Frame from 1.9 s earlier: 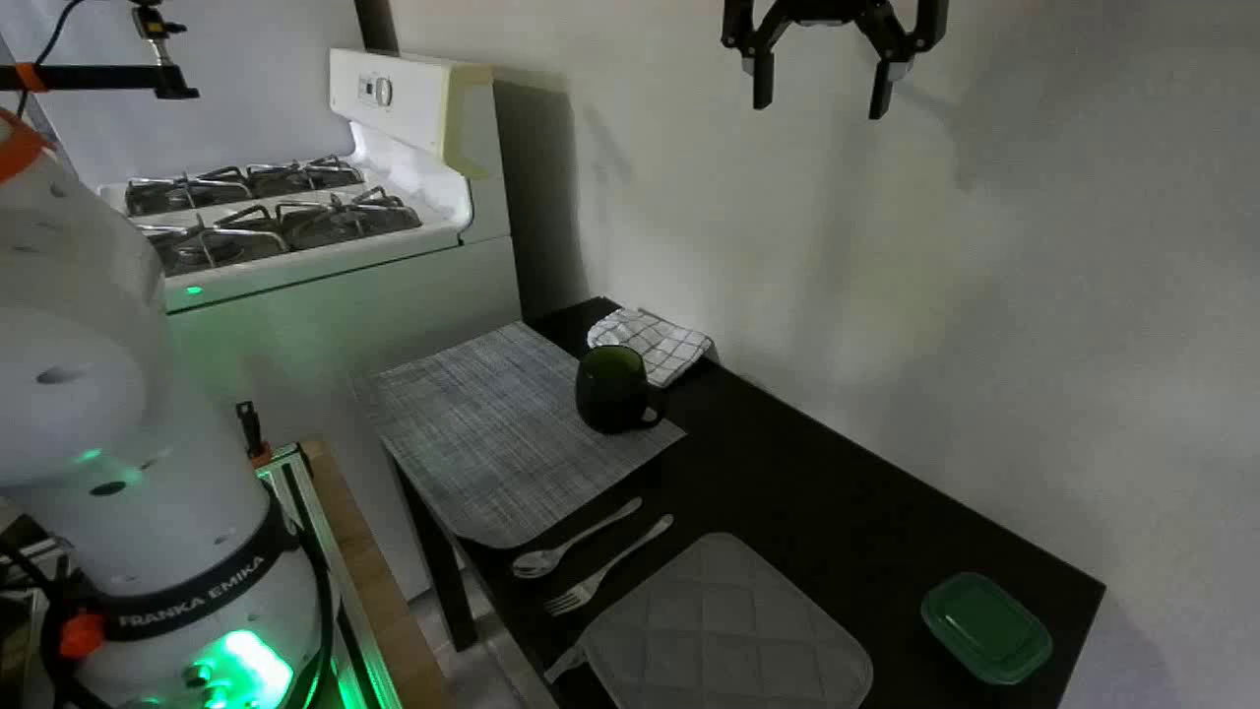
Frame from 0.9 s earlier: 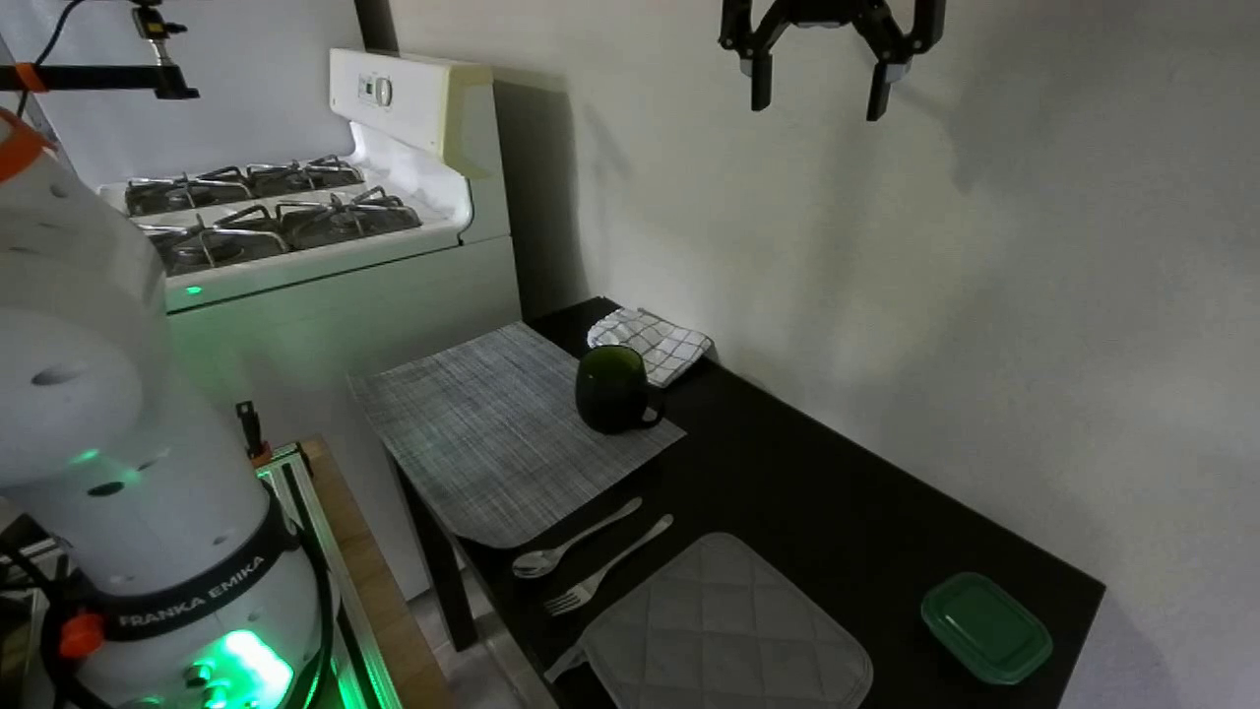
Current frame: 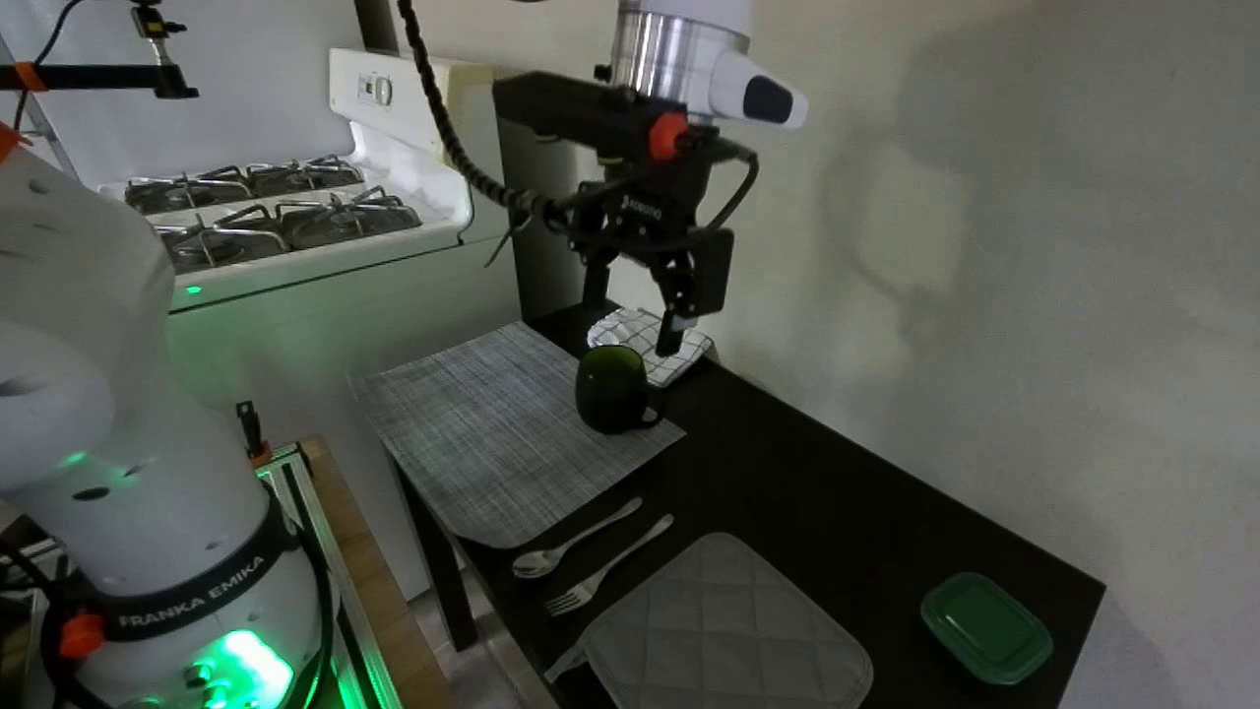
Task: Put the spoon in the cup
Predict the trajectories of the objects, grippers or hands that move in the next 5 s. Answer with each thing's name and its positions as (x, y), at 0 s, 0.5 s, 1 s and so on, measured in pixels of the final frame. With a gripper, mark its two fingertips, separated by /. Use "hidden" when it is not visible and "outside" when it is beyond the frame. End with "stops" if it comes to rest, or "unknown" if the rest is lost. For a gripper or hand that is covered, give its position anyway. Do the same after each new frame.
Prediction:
metal spoon: (571, 542) (571, 542) (571, 542) (571, 542) (571, 542) (571, 542) (569, 538) (566, 531) (577, 512) (598, 454) (596, 384)
gripper: (666, 356)/(595, 315) (662, 424)/(602, 386) (677, 421)/(616, 386) (626, 493)/(575, 450) (578, 538)/(539, 496) (594, 535)/(550, 490) (587, 533)/(561, 507) (577, 525)/(573, 521) (591, 511)/(587, 507) (613, 454)/(608, 451) (606, 381)/(601, 379)

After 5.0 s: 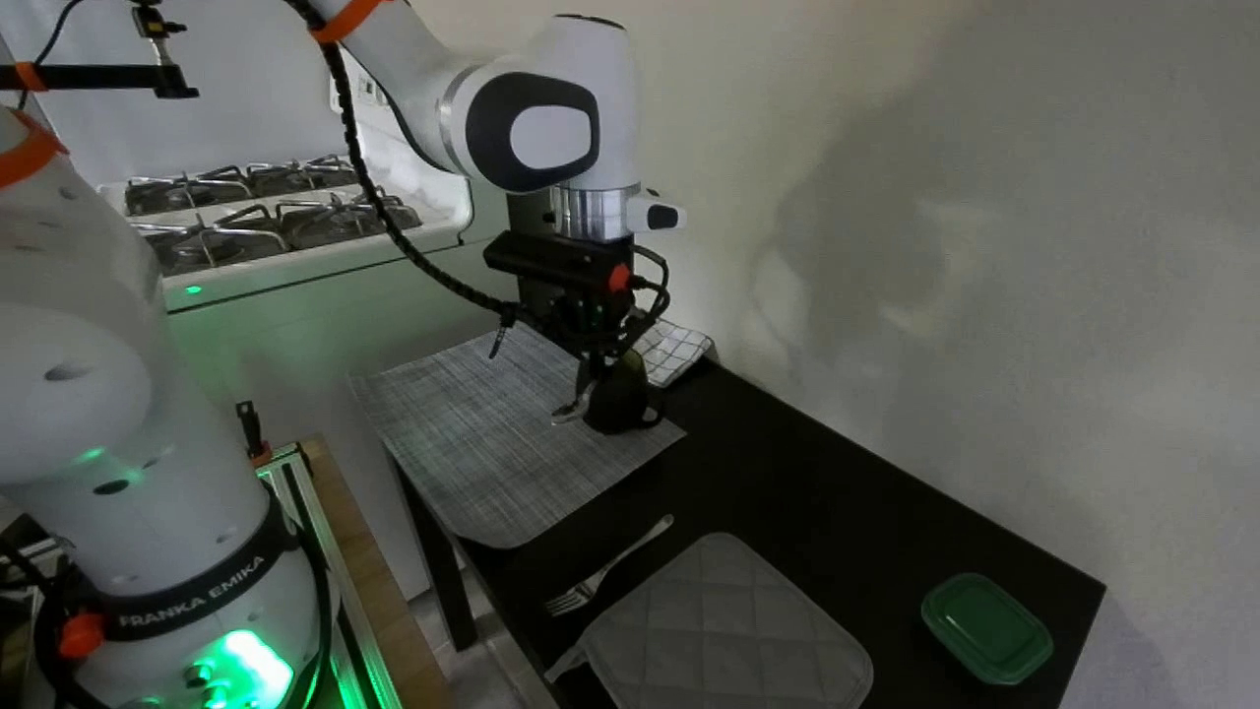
metal spoon: (596, 384) (613, 373) (630, 362) (642, 352) (635, 347) (635, 343) (631, 348) (629, 354) (627, 360) stops
gripper: (606, 381)/(601, 379) (619, 351)/(613, 351) (637, 331)/(632, 334) (650, 336)/(646, 341) (635, 336)/(632, 340) (637, 330)/(635, 335) (631, 346)/(629, 350) (623, 357)/(621, 362) (621, 361)/(619, 365) (625, 354)/(621, 363) (631, 328)/(615, 364)

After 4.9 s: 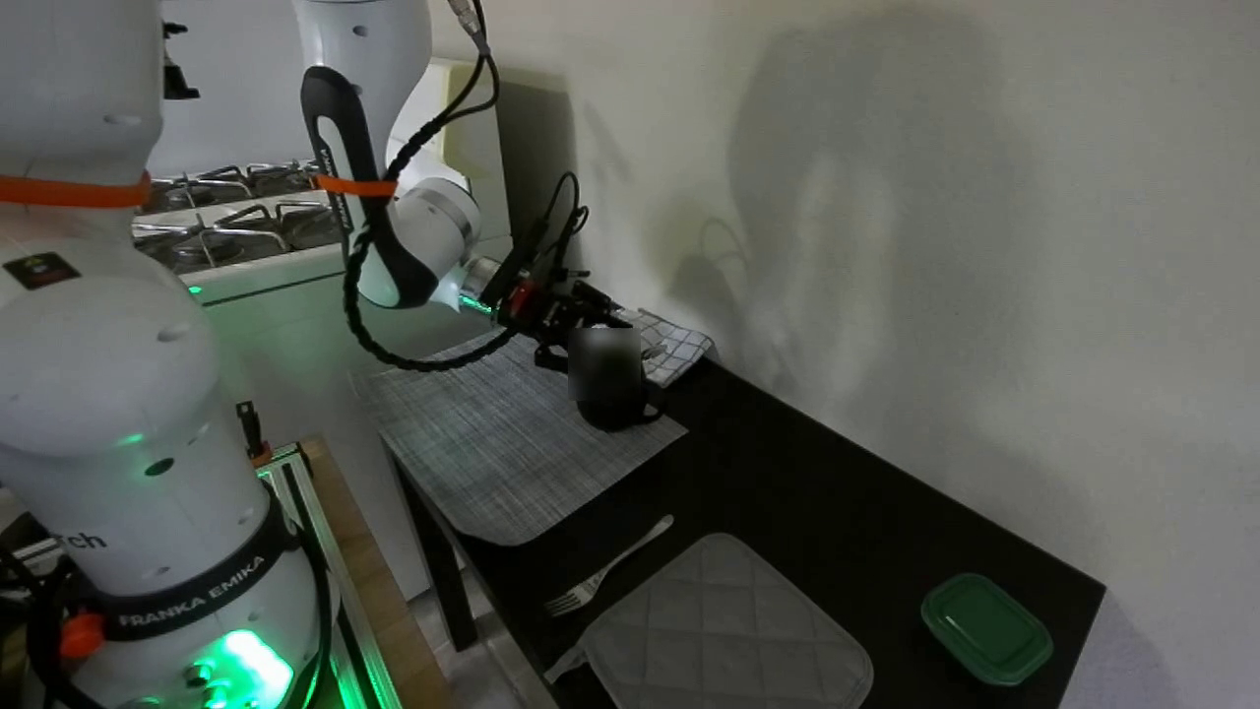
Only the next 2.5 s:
gripper: (631, 331)/(617, 363) (641, 311)/(616, 360) (667, 308)/(627, 355) (677, 296)/(622, 330) (666, 304)/(599, 315) (649, 304)/(582, 295)

